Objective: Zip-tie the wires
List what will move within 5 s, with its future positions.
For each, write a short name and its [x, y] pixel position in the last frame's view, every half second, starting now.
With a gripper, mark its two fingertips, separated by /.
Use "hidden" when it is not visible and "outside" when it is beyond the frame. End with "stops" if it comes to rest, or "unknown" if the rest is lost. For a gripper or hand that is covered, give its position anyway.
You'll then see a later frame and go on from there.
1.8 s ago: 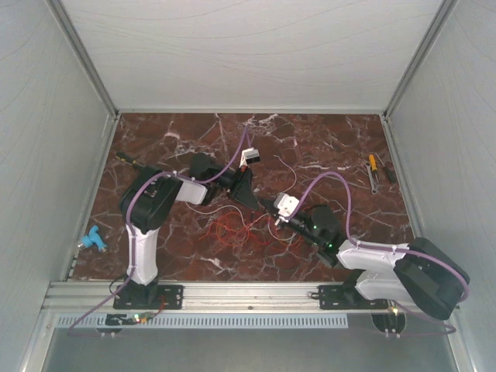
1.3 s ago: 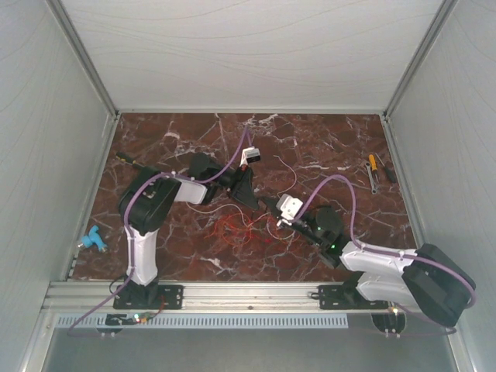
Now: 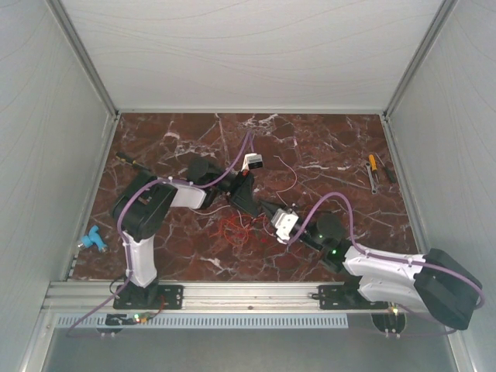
robot's right gripper: [258, 201]/[258, 201] [256, 204]/[256, 204] [259, 207]/[262, 203] [265, 216]/[273, 204] [273, 202]/[283, 191] [265, 211]/[272, 203] [260, 204]/[266, 198] [257, 205]/[262, 201] [257, 206]/[260, 203] [255, 201]/[257, 199] [256, 201]/[256, 201]

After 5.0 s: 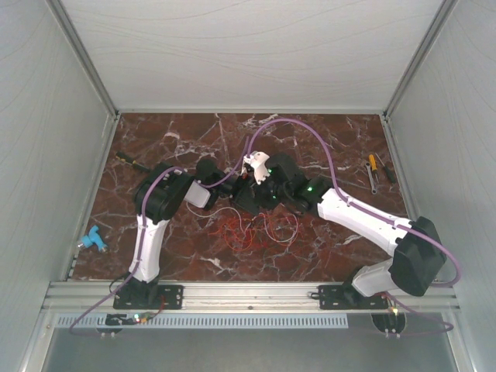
robot's right gripper: [256, 201]/[256, 201] [256, 201]/[256, 201] [256, 201]/[256, 201] [256, 199]/[256, 199] [256, 198]/[261, 195] [258, 203]/[263, 200] [257, 205]/[260, 203] [258, 203]/[258, 203] [254, 198]/[254, 198] [264, 196]/[274, 194] [266, 196]/[276, 199]

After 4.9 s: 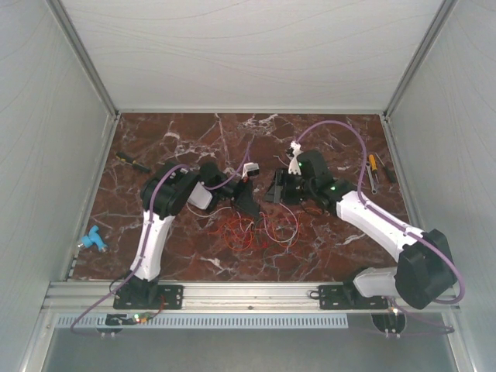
black zip tie: [255, 221] [257, 220] [258, 218] [260, 214] [261, 213] [264, 215] [267, 215] stops
robot's right gripper: [264, 199]/[273, 200] [275, 186]/[283, 193] [261, 196]/[270, 206] [262, 205]/[268, 211] [258, 205]/[264, 211] [259, 206]/[262, 209] [261, 202]/[268, 207] [279, 185]/[283, 188] [271, 187]/[275, 189] [267, 206]/[272, 209] [276, 201]/[281, 204]

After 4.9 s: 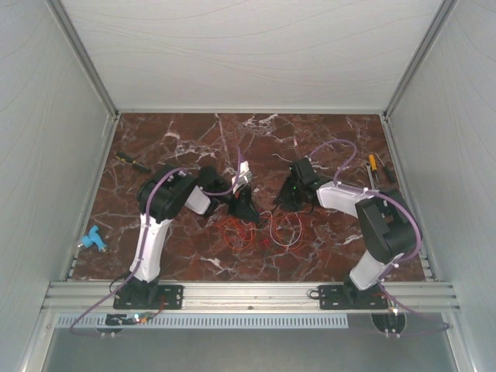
robot's right gripper: [275, 203]/[280, 206] [274, 199]/[278, 202] [273, 201]/[275, 203] [272, 201]/[274, 202] [272, 206]/[274, 208] [273, 206]/[274, 207] [272, 205]/[273, 206] [271, 205]/[271, 205] [270, 206]/[270, 206] stops

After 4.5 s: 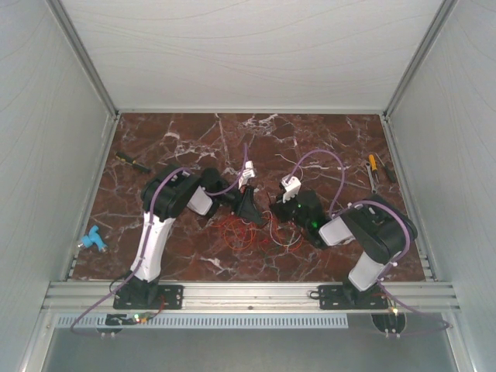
black zip tie: [268, 211] [267, 209] [266, 207] [264, 204] [262, 204] [261, 203] stops
robot's left gripper: [263, 222]/[263, 222] [261, 222]/[261, 222] [258, 215]/[258, 215] [257, 212]/[257, 212] stops
robot's right gripper: [270, 205]/[270, 205] [267, 203]/[267, 203] [267, 200]/[267, 200] [265, 203]/[265, 203] [265, 203]/[265, 203] [264, 202]/[264, 202] [261, 202]/[261, 202] [259, 198]/[259, 198] [259, 200]/[259, 200] stops

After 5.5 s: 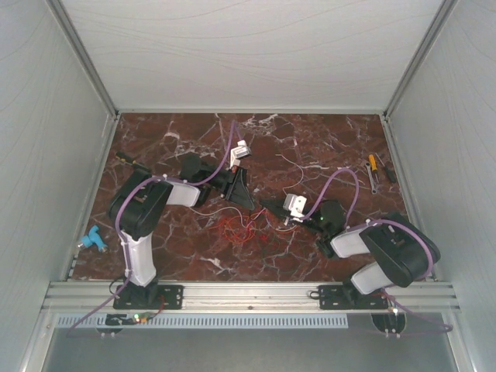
robot's right gripper: [259, 202]/[259, 202] [259, 202]/[259, 202] [259, 201]/[259, 201] [259, 200]/[259, 200] [259, 198]/[259, 198] [258, 198]/[258, 198] [257, 198]/[257, 198] [254, 199]/[254, 199] [253, 200]/[253, 200] [254, 200]/[255, 196] [257, 201]/[264, 187]

